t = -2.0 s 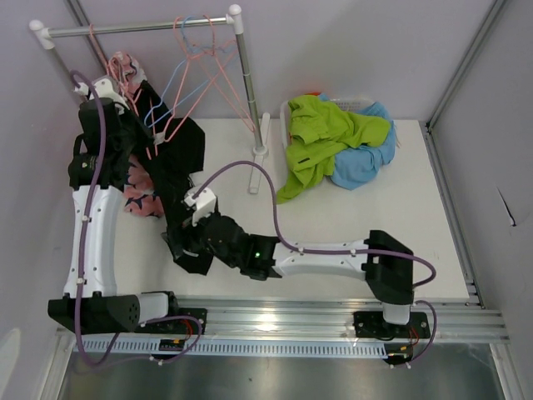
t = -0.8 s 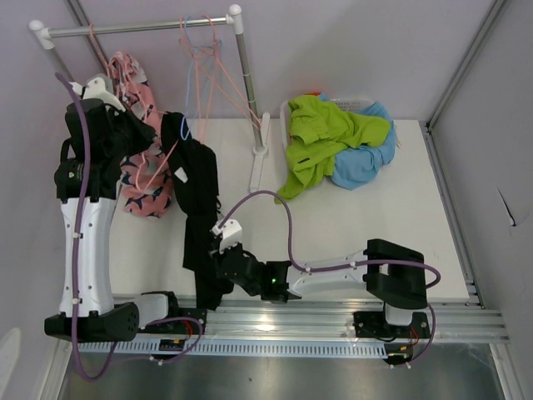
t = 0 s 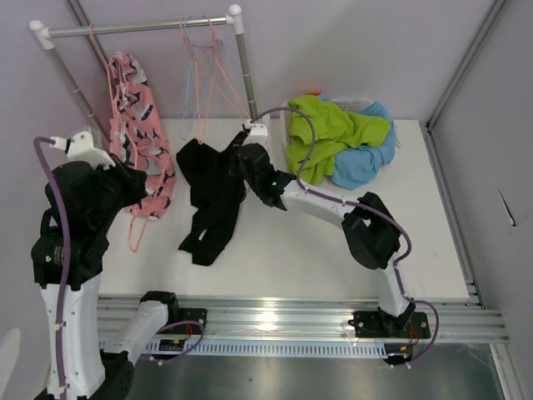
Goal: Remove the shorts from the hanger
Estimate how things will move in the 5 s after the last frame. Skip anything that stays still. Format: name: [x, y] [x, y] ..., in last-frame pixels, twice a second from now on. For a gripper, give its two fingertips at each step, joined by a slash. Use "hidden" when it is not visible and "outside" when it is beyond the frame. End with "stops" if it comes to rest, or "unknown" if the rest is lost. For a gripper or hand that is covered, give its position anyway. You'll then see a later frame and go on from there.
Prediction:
black shorts: [212, 193] [244, 221] [268, 229] [278, 213] [295, 184] [313, 150] [330, 124] [338, 133] [341, 140] stops
pink wire hanger: [140, 192] [133, 130] [145, 68] [162, 76] [166, 80] [170, 83] stops
robot's left gripper: [145, 172]/[145, 172] [153, 148]/[153, 148] [146, 74]/[146, 74] [167, 76]/[167, 76] [167, 111]/[192, 106] [155, 148]/[186, 144] [160, 180]/[189, 177] [138, 155]/[172, 148] [103, 115]/[137, 102] [98, 112]/[124, 100] [107, 112]/[127, 102]
robot's right gripper: [231, 158]/[231, 158] [277, 206]/[277, 206] [314, 223]/[314, 223] [316, 224]/[316, 224] [318, 214]/[319, 214] [322, 77]/[322, 77] [354, 27]/[355, 27] [336, 133]/[361, 145] [313, 196]/[339, 201] [296, 233]/[323, 232] [293, 241]/[318, 239]

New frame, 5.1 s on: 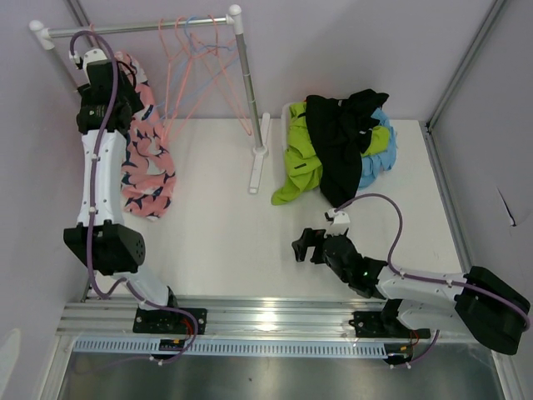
pink patterned shorts: [143, 143] [147, 145] [151, 151] [155, 144] [161, 166] [164, 177] [167, 188] [173, 204] [175, 208] [210, 224] [230, 236]
pink wire hanger: [115, 92] [117, 93] [124, 95] [126, 75] [134, 102] [137, 117] [142, 130] [148, 155] [151, 175] [133, 133] [144, 79]
robot's left gripper: [108, 113]/[129, 103] [116, 110]/[119, 108] [125, 105]/[125, 105] [129, 83]/[129, 83] [148, 134]/[148, 134] [148, 143]/[148, 143] [147, 148]/[147, 148] [138, 149]/[138, 149] [146, 191]/[146, 191] [130, 141]/[130, 141] [144, 88]/[144, 88]
robot's right gripper: [293, 242]/[318, 240] [292, 243]/[317, 242] [291, 244]/[316, 242] [287, 248]/[312, 244] [201, 211]/[231, 193] [155, 225]/[186, 206] [164, 216]/[164, 216] [196, 269]/[196, 269] [191, 185]/[191, 185] [260, 241]/[260, 241] [296, 257]/[296, 257]

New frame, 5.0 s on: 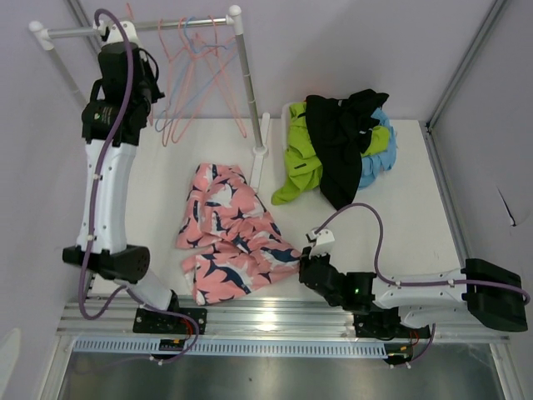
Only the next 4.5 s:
pink patterned shorts: [232, 238] [233, 238] [239, 238] [250, 238] [322, 157] [322, 99] [326, 107] [328, 112] stops
pink wire hanger: [172, 83] [176, 73] [181, 83] stops
pink wire hanger: [146, 73] [164, 73] [156, 82] [160, 80] [137, 83] [147, 81] [143, 83] stops
robot's left gripper: [145, 84]/[145, 84] [155, 74]/[155, 74] [159, 108]/[164, 107] [140, 128]/[173, 119] [138, 158]/[172, 150] [162, 194]/[191, 190] [164, 199]/[193, 196] [156, 199]/[186, 193] [144, 198]/[176, 191] [151, 187]/[182, 183]
robot's right gripper: [297, 257]/[297, 257] [299, 256]/[299, 256] [303, 252]/[303, 252] [307, 223]/[307, 223] [339, 78]/[339, 78] outside [325, 122]/[350, 128] [346, 132]/[375, 144] [328, 214]/[356, 216] [330, 208]/[359, 204]

